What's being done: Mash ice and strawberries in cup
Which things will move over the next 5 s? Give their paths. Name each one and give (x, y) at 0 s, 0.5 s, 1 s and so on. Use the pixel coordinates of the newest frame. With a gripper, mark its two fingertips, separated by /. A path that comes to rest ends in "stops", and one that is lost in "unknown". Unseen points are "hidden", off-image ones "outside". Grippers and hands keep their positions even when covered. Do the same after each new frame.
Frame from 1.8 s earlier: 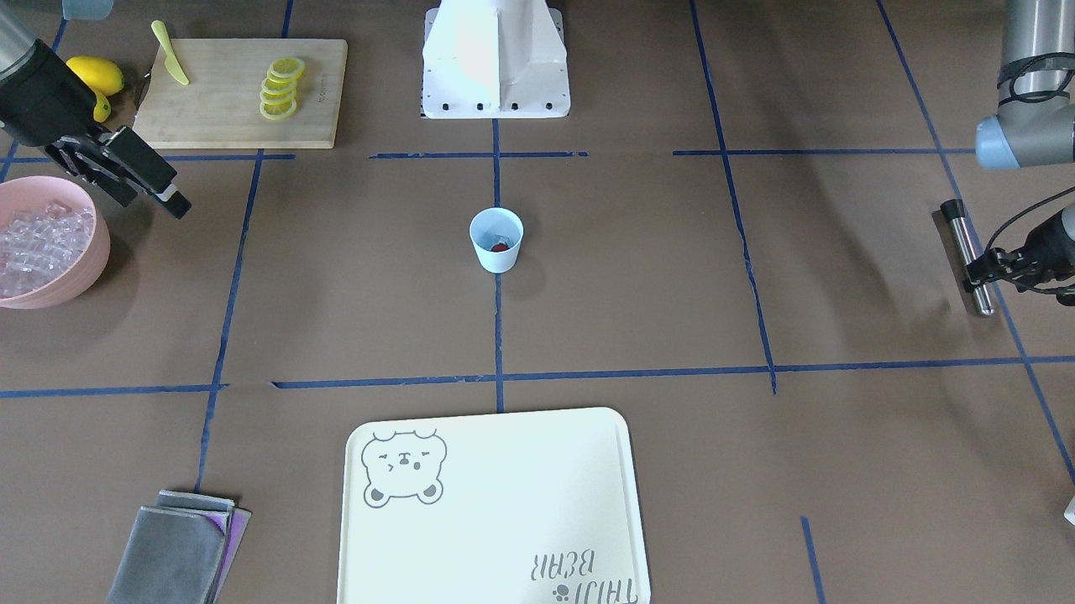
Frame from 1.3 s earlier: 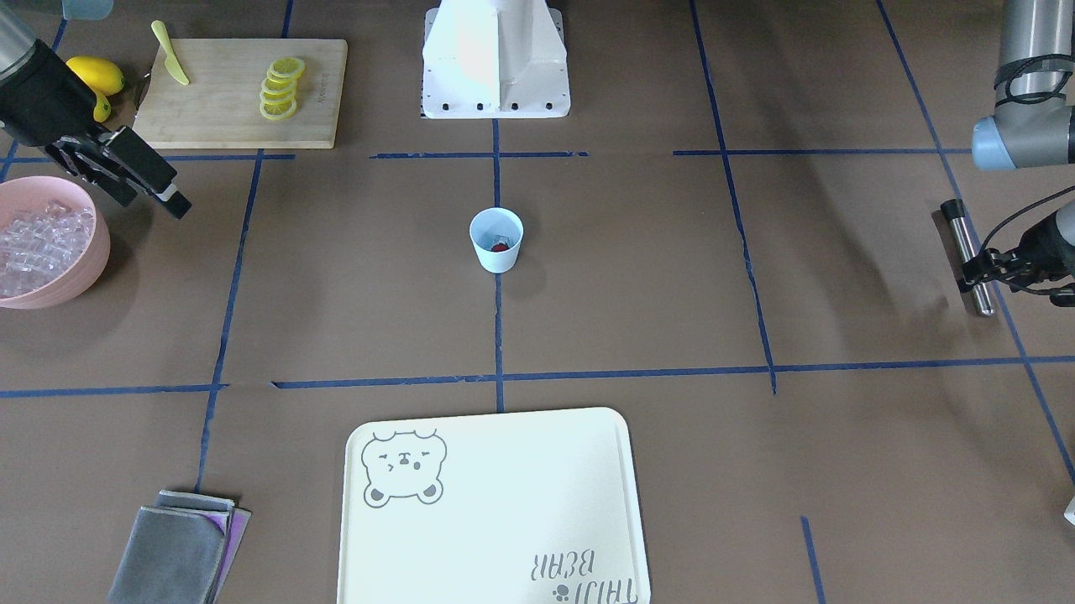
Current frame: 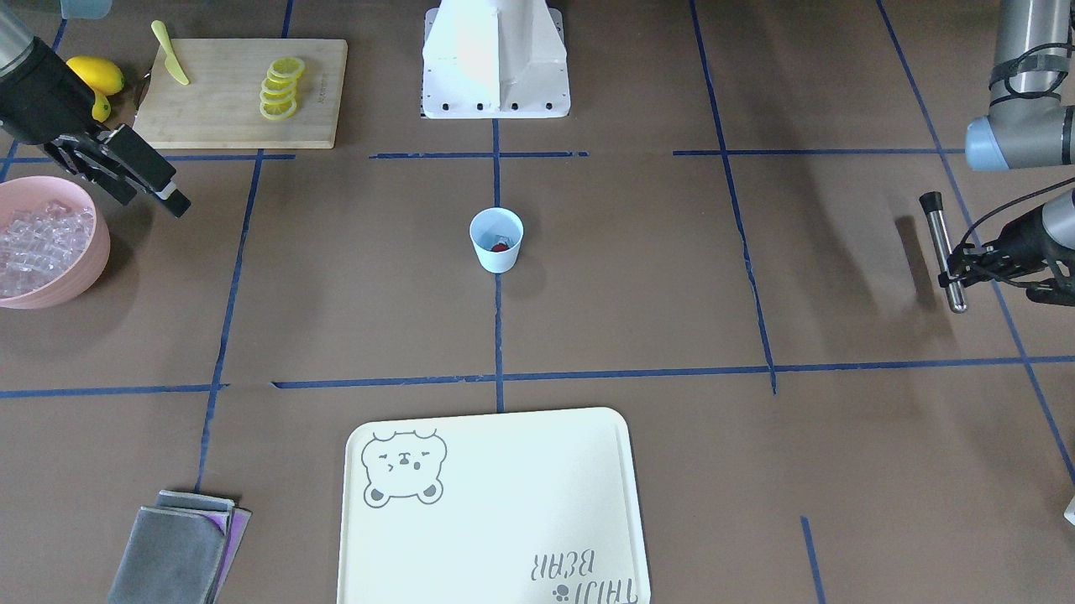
steel muddler with black tip: (944, 252) (819, 228) (695, 205) (585, 186) (544, 188) (502, 189) (486, 191) (486, 195) (488, 203) stops
robot's left gripper: (957, 283)/(943, 282) (885, 289)/(870, 281) (698, 241)/(683, 224) (570, 204)/(555, 184) (492, 170)/(479, 151) (481, 185)/(469, 167) (476, 184)/(464, 167) (477, 191)/(465, 175) (480, 202)/(469, 187) stops
robot's right gripper: (184, 209)/(134, 200) (185, 207)/(135, 197) (185, 210)/(135, 201) (181, 217)/(130, 207) (177, 224)/(126, 213) stops

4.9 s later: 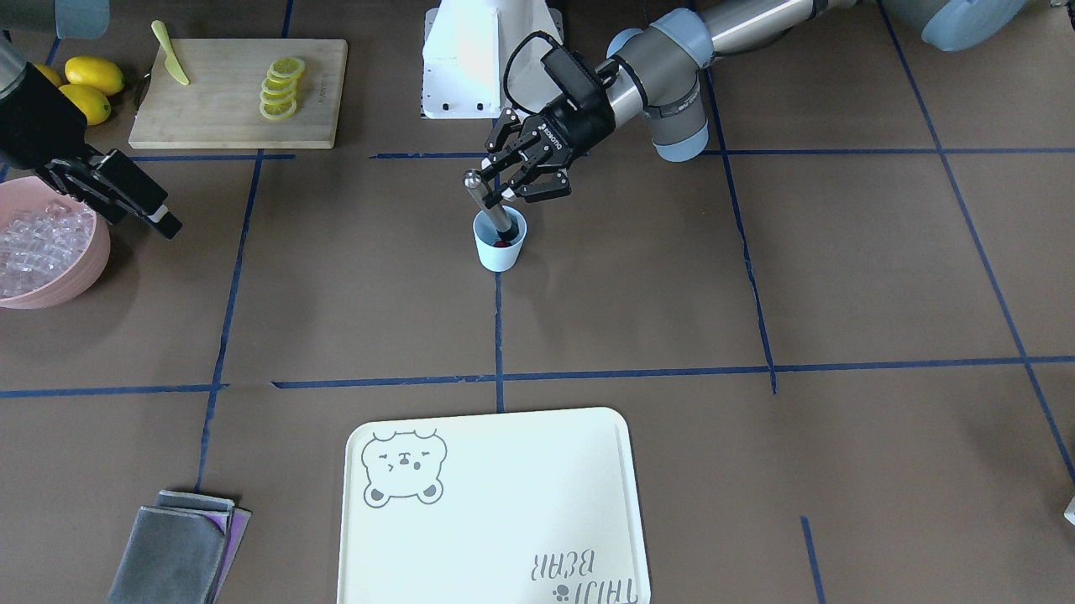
steel muddler with black tip: (490, 210) (477, 186) (517, 206) (614, 246) (735, 275) (863, 274) (921, 264) (941, 254) (953, 248) stops
robot's left gripper: (482, 204)/(471, 189) (463, 178)/(451, 162) (492, 194)/(478, 179) (595, 273)/(577, 262) (734, 320)/(713, 311) (892, 312)/(870, 309) (953, 286)/(934, 288) (969, 279)/(950, 281) stops
robot's right gripper: (175, 230)/(125, 219) (173, 228)/(122, 217) (167, 226)/(116, 215) (165, 225)/(115, 215) (165, 223)/(114, 213) (162, 222)/(112, 212) (162, 219)/(111, 209) stops

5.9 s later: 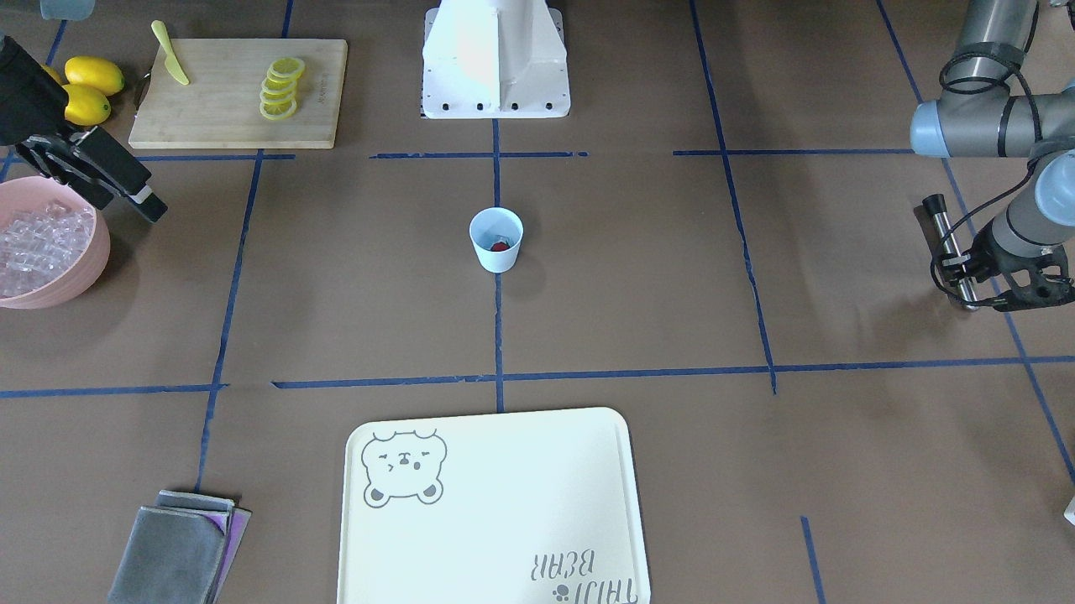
robot's left gripper: (975, 277)/(954, 279) (986, 276)/(943, 281) (976, 276)/(932, 278) (984, 262)/(941, 259) outside/(1029, 236) outside outside outside outside outside outside
robot's right gripper: (160, 214)/(110, 204) (159, 214)/(110, 204) (152, 215)/(103, 204) (113, 218)/(57, 211) (28, 224)/outside outside outside outside outside stops

